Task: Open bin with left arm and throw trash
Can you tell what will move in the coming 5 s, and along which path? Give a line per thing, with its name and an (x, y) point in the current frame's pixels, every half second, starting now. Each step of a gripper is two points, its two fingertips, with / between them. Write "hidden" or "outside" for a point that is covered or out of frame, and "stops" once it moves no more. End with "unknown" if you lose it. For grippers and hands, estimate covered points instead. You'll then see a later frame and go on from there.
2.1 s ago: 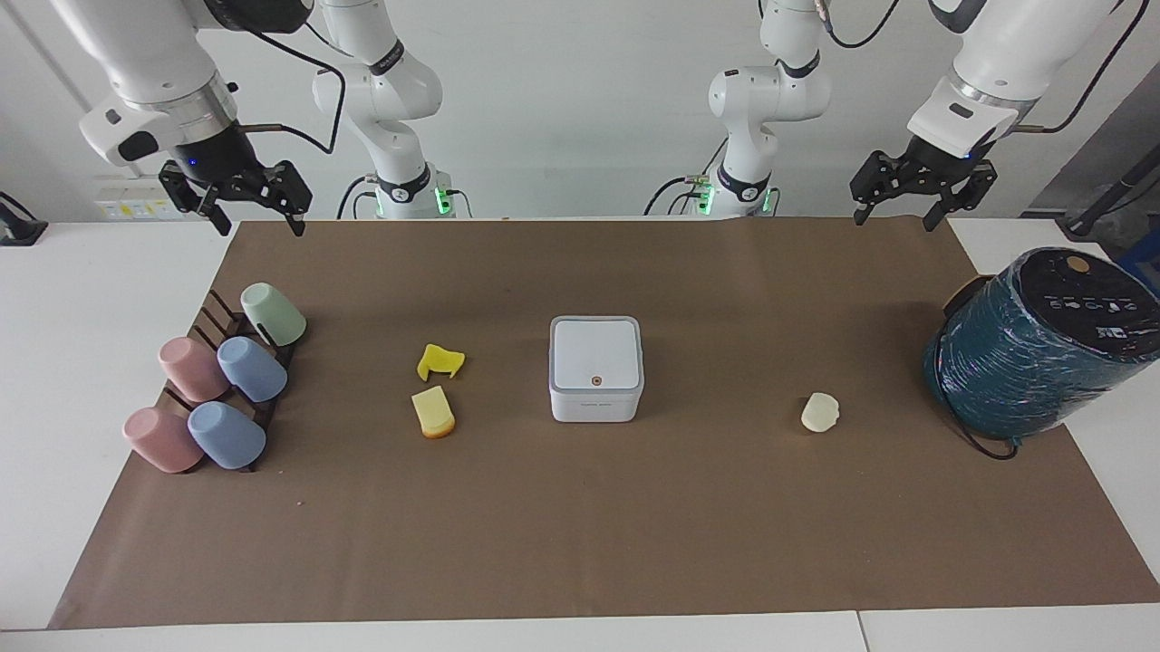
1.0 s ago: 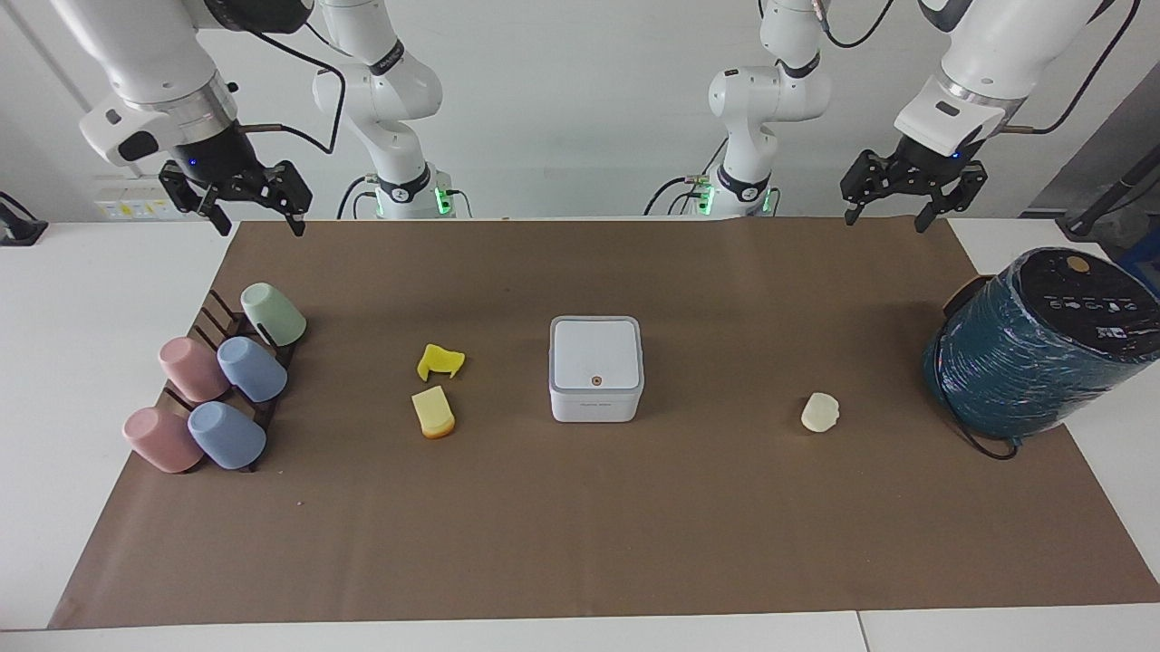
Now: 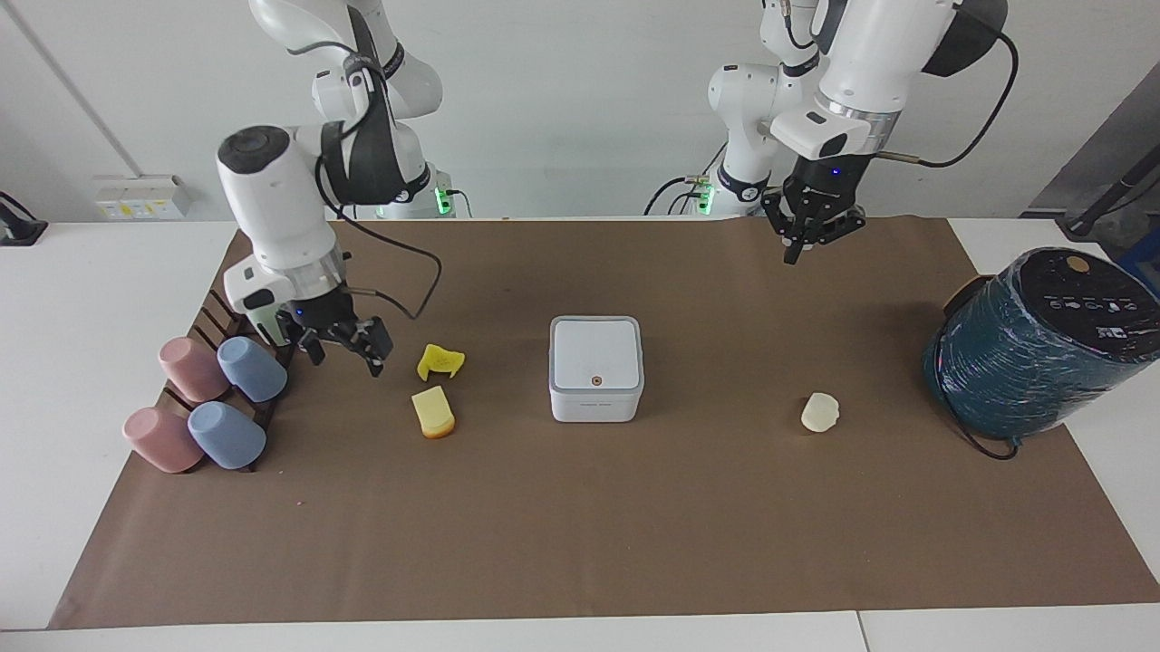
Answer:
white bin lid: (594, 353) (594, 353) (594, 353) (594, 353) (594, 353) (594, 343) (595, 319) stops
pale yellow food wedge: (433, 413) (433, 413) (433, 413) (436, 413) (438, 413) (443, 410) (446, 407) (473, 397) (559, 371) (588, 364) (604, 359)
robot's left gripper: (792, 259)/(793, 259) (723, 299)/(724, 299) (631, 338)/(632, 339) (604, 358)/(605, 358) (595, 379)/(596, 379) (600, 362)/(601, 362) (631, 295)/(632, 295) (679, 283)/(679, 283) (726, 321)/(756, 325) (769, 352)/(825, 358) (796, 389)/(851, 397)
robot's right gripper: (319, 359)/(373, 369) (390, 412)/(434, 431) (397, 409)/(435, 432) (408, 403)/(445, 428) (416, 400)/(452, 425) (426, 401)/(459, 423) (444, 413)/(450, 417) (441, 408)/(445, 410) (553, 375)/(557, 377) (585, 377)/(588, 380) (583, 360)/(607, 378)

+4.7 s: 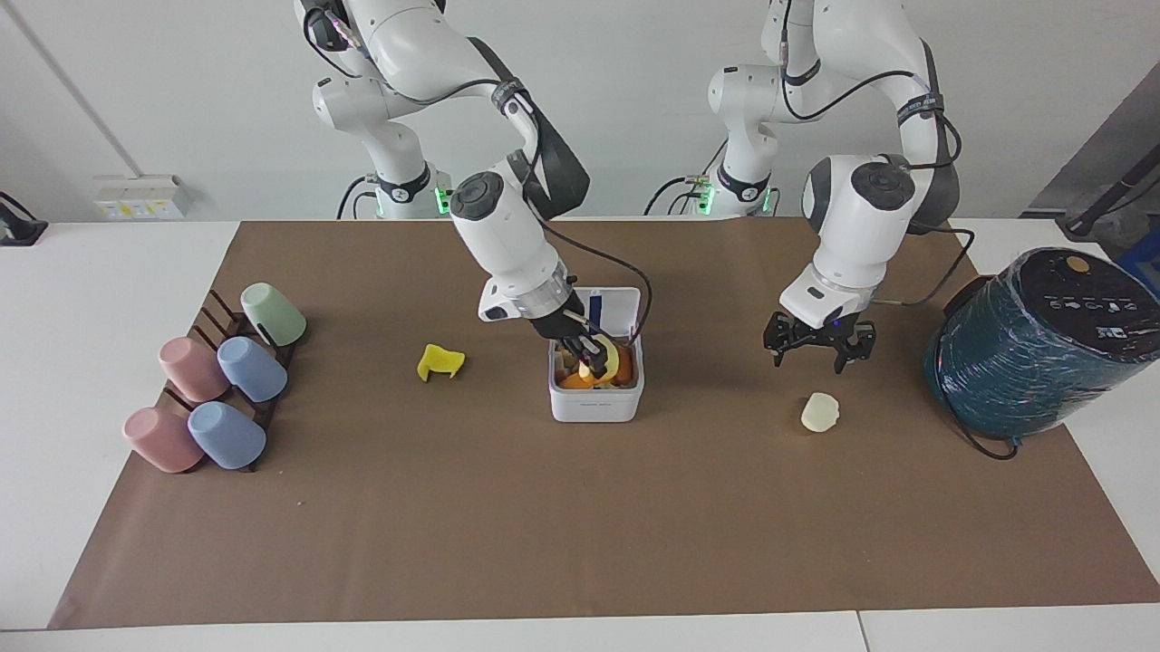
bright yellow peel: (440, 360) (440, 360) (440, 362) (439, 364) (437, 364) (437, 364) (437, 364) (438, 365) (450, 365) (515, 357) (585, 356)
cream-colored food scrap: (819, 413) (819, 413) (816, 415) (803, 417) (756, 408) (683, 382) (626, 360) (616, 362) (618, 377) stops
robot's left gripper: (781, 365)/(837, 371) (798, 404)/(852, 412) (803, 409)/(834, 416) (807, 412)/(816, 414) (755, 409)/(761, 411) (686, 376)/(692, 379) (613, 348)/(621, 353) (592, 330)/(638, 354) (605, 324)/(655, 348) (692, 306)/(749, 322) (761, 266)/(822, 275)
robot's right gripper: (590, 368)/(600, 375) (577, 353)/(610, 377) (448, 358)/(492, 378) (398, 363)/(446, 372) (407, 367)/(453, 371) (414, 362)/(460, 366) (418, 361)/(459, 365) (439, 365)/(446, 365) (443, 362)/(445, 362) (533, 354)/(534, 354) (588, 355)/(600, 359)

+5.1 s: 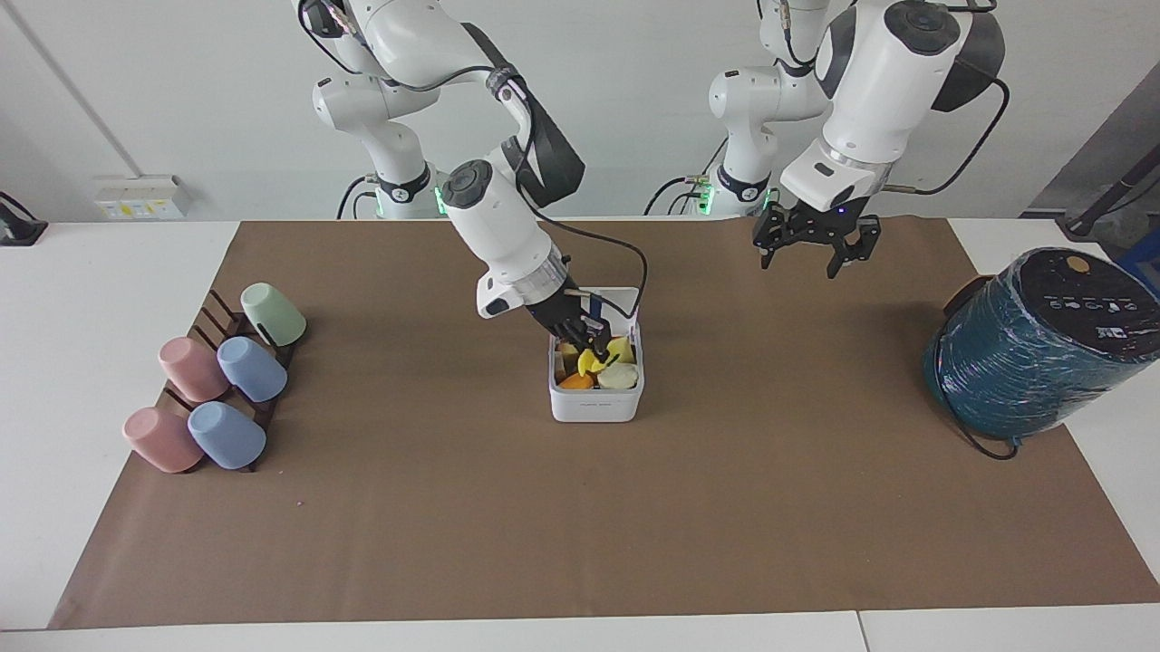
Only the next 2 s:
robot's left gripper: (772, 266)/(834, 274) (845, 237)/(908, 239) (857, 222)/(921, 224) stops
robot's right gripper: (586, 353)/(604, 359) (571, 346)/(611, 359) (462, 367)/(512, 379) (326, 345)/(383, 355) (266, 269)/(329, 277)

